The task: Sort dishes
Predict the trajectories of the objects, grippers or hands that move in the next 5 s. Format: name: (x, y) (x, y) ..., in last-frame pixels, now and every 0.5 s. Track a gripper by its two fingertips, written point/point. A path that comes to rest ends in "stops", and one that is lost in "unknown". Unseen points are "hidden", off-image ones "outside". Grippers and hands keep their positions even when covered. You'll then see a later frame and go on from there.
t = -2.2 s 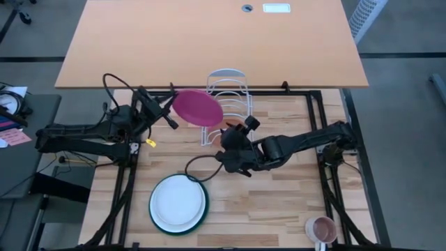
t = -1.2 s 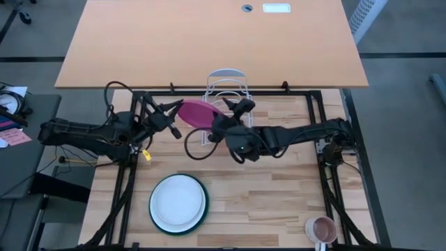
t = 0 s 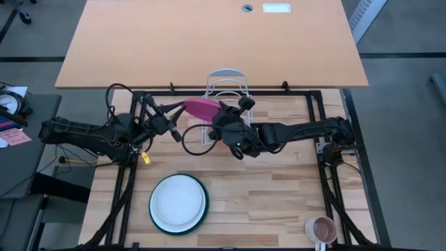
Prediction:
magenta plate: (206, 111) (210, 95) (215, 82) (228, 90) (229, 97) (237, 96) (248, 101) (240, 98) (229, 90) (228, 96) (226, 101)
robot's left gripper: (184, 103)/(187, 106) (175, 96)/(177, 99) (163, 93)/(166, 96) (167, 97)/(169, 100) stops
robot's right gripper: (219, 102)/(220, 101) (224, 94)/(224, 93) (232, 72)/(232, 71) (245, 80)/(246, 79) (241, 91)/(242, 90) (263, 66)/(264, 65) (274, 92)/(275, 91) (260, 88)/(261, 87) (244, 77)/(245, 76) (240, 87)/(240, 86) (235, 92)/(235, 91)

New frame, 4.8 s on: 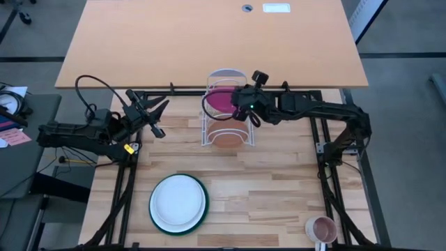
magenta plate: (226, 100) (226, 104) (225, 108) (226, 114) (227, 115) (229, 117) (229, 118) (229, 118) (226, 118) stops
robot's right gripper: (237, 88)/(237, 88) (233, 95)/(233, 94) (232, 98)/(232, 97) (232, 103)/(233, 103) (232, 106)/(233, 104) (232, 106)/(233, 103) (231, 103)/(232, 100) (248, 111)/(249, 108) (252, 118)/(253, 117) (248, 116)/(248, 116) (243, 115)/(243, 115)

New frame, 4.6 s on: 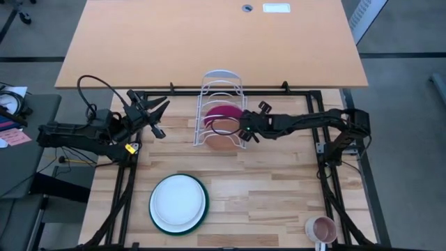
robot's left gripper: (167, 98)/(170, 101) (174, 101)/(176, 104) (189, 121)/(190, 123) (191, 133)/(191, 135) (195, 140)/(195, 142) (197, 140)/(197, 140) (202, 140)/(202, 140) (200, 140)/(200, 140) (193, 137)/(193, 139) (188, 132)/(189, 134) (186, 130)/(186, 132)
robot's right gripper: (247, 116)/(247, 116) (244, 116)/(244, 115) (247, 127)/(247, 127) (249, 135)/(249, 135) (249, 137)/(249, 137) (249, 138)/(249, 138) (249, 138)/(249, 138) (249, 136)/(249, 135) (251, 128)/(252, 128) (244, 126)/(244, 126) (244, 127)/(244, 127)

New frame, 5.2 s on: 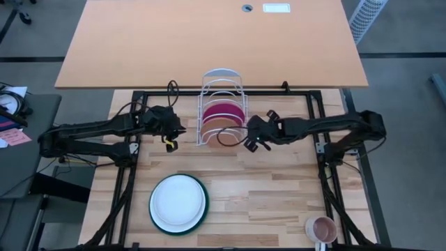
small white plate: (178, 201) (178, 201) (178, 201) (178, 201) (178, 201) (178, 201) (178, 201) (178, 199) (178, 196) (178, 194) (178, 192)
robot's left gripper: (186, 129)/(186, 131) (180, 151)/(180, 153) (179, 162)/(179, 165) (178, 167)/(178, 169) (175, 169)/(175, 172) (173, 168)/(173, 174) (175, 170)/(175, 177) (174, 173)/(174, 180) (178, 171)/(178, 177) stops
robot's right gripper: (251, 128)/(252, 128) (250, 143)/(250, 142) (251, 145)/(251, 144) (251, 145)/(251, 145) (250, 145)/(251, 145) (251, 145)/(251, 145) (251, 145)/(251, 145) (250, 145)/(251, 145) (248, 146)/(248, 146) (214, 172)/(215, 170) (205, 197)/(205, 194)

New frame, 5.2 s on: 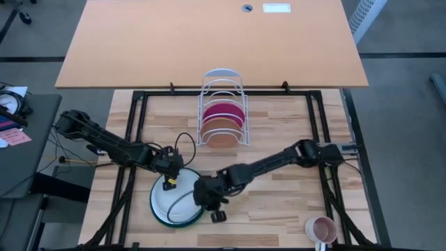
small white plate: (178, 191) (178, 191) (178, 191) (178, 191) (179, 190) (189, 179) (201, 165) (206, 147) (209, 127) (219, 137) (246, 152)
large white plate: (178, 196) (178, 196) (178, 196) (178, 196) (179, 195) (189, 183) stops
dark green plate: (179, 197) (179, 197) (179, 197) (179, 197) (180, 197) (188, 184) stops
robot's left gripper: (178, 168)/(179, 174) (178, 168)/(179, 174) (178, 168)/(179, 174) (178, 168)/(179, 174) (179, 168)/(180, 174) (179, 160)/(179, 167) (170, 144)/(171, 152) (163, 135)/(165, 143) stops
robot's right gripper: (203, 209)/(202, 206) (196, 210)/(194, 202) (196, 211)/(193, 204) (194, 207)/(192, 202) (193, 205)/(193, 204) (199, 200)/(199, 200) (208, 193)/(208, 193) (210, 160)/(210, 160) (212, 146)/(212, 146) (208, 158)/(208, 158) (253, 185)/(253, 185)

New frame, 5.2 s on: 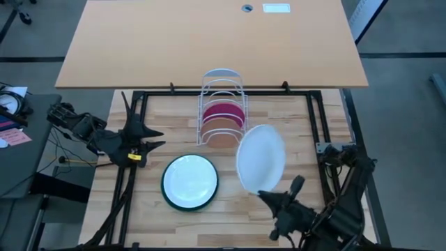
small white plate: (261, 160) (227, 198) (208, 204) (209, 161) (211, 117) (218, 112) (227, 116) (237, 121) (228, 118) (223, 114) (229, 111)
robot's left gripper: (165, 135)/(166, 142) (167, 135)/(168, 143) (167, 135)/(168, 143) (167, 135)/(168, 143) (167, 135)/(168, 143) (167, 135)/(168, 143) (171, 137)/(173, 144) (174, 132)/(177, 140) (171, 118)/(174, 126) (176, 116)/(180, 123) (174, 113)/(181, 124)
robot's right gripper: (260, 192)/(260, 192) (234, 229)/(234, 229) (257, 244)/(257, 244) (281, 135)/(281, 135) (245, 131)/(245, 131) (254, 144)/(254, 144) (264, 152)/(264, 152) (260, 152)/(260, 152) (239, 142)/(239, 142) (224, 136)/(224, 136) (225, 134)/(225, 134)

